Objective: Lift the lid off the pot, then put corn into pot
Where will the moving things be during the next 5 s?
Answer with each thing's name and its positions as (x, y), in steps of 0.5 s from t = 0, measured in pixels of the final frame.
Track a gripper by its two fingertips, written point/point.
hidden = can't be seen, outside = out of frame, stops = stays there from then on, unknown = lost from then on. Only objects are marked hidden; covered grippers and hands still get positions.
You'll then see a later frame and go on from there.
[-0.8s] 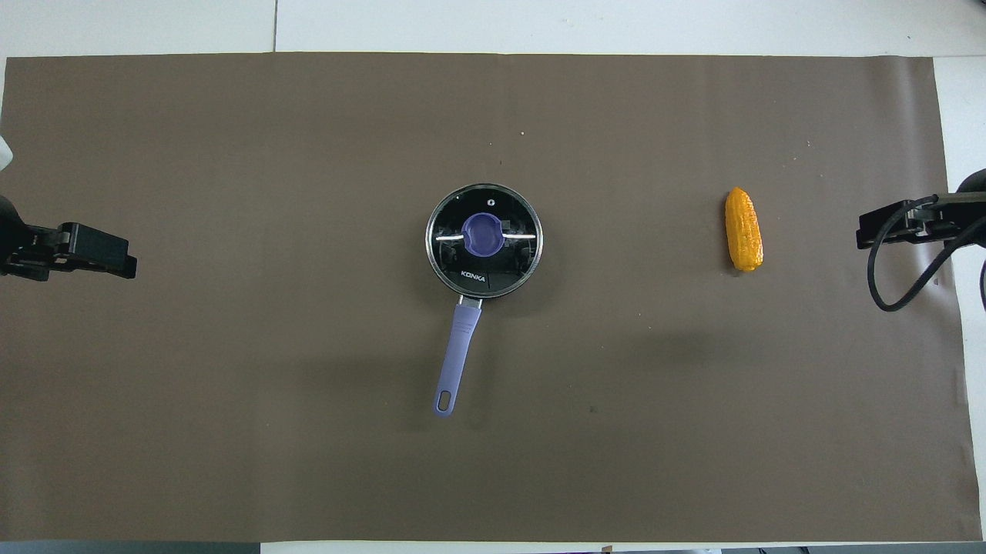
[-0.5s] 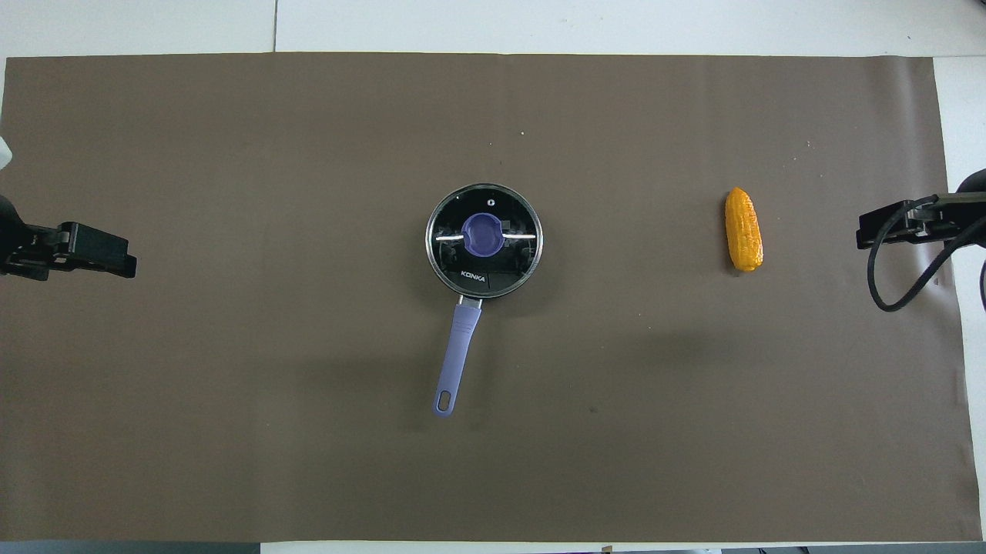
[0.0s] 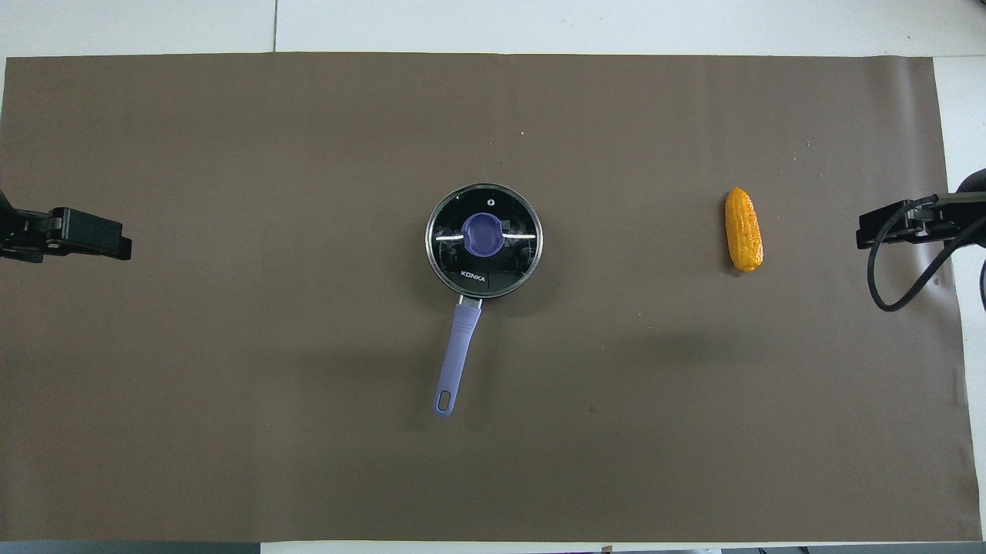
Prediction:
glass lid with purple knob: (484, 240) (484, 240) (484, 240) (484, 240) (484, 240) (484, 240) (484, 240) (484, 240) (484, 240) (473, 237) (351, 198)
yellow corn cob: (744, 229) (744, 229) (744, 229) (744, 229) (744, 229) (744, 229) (744, 229) (744, 229) (740, 229) (732, 228) (637, 197)
robot's left gripper: (119, 247)/(35, 252) (123, 238)/(39, 244) (327, 219)/(254, 225) (474, 204)/(410, 217) (505, 217)/(443, 227) (515, 223)/(453, 231) (511, 227)/(451, 235) (513, 230)/(457, 238) (503, 233)/(465, 239) (496, 228)/(456, 236) (378, 186)/(337, 201)
robot's right gripper: (948, 239)/(865, 239) (948, 239)/(865, 239) (948, 239)/(865, 239) (948, 239)/(865, 239) (948, 238)/(865, 238) (900, 221)/(829, 230) (807, 224)/(751, 230) (778, 228)/(729, 232) (760, 228)/(719, 231) (742, 231)/(721, 234) (683, 200)/(659, 203)

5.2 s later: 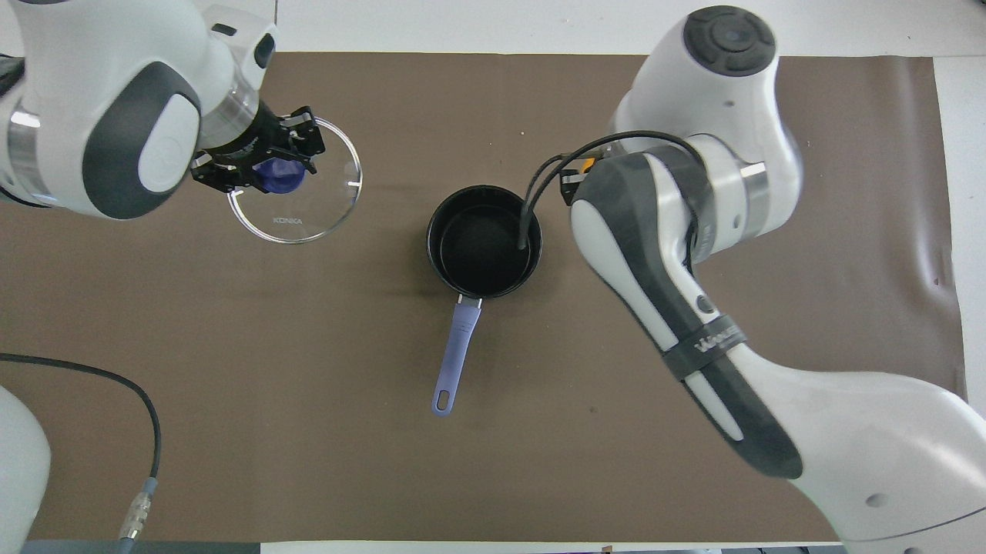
glass lid with purple knob: (294, 180) (164, 195) (135, 241) (137, 265) (153, 277) (162, 283) stops
yellow corn cob: (592, 182) hidden hidden (476, 245) hidden (479, 246) stops
robot's left gripper: (314, 166)/(273, 184) (143, 175)/(107, 200) (139, 223)/(115, 256) (125, 245)/(117, 282) (138, 253)/(137, 289) (148, 260)/(147, 295) (144, 247)/(142, 303) (108, 189)/(72, 246) (140, 191)/(67, 210) (133, 265)/(52, 267) (144, 268)/(63, 268)
robot's right gripper: (613, 205)/(588, 206) (498, 242)/(473, 243) (500, 237)/(476, 237) (495, 242)/(471, 243) (515, 231)/(458, 232) (657, 163)/(588, 164) (848, 161)/(766, 160) (881, 208)/(804, 212) (926, 220)/(848, 219) (940, 229)/(861, 229) (926, 234)/(849, 234)

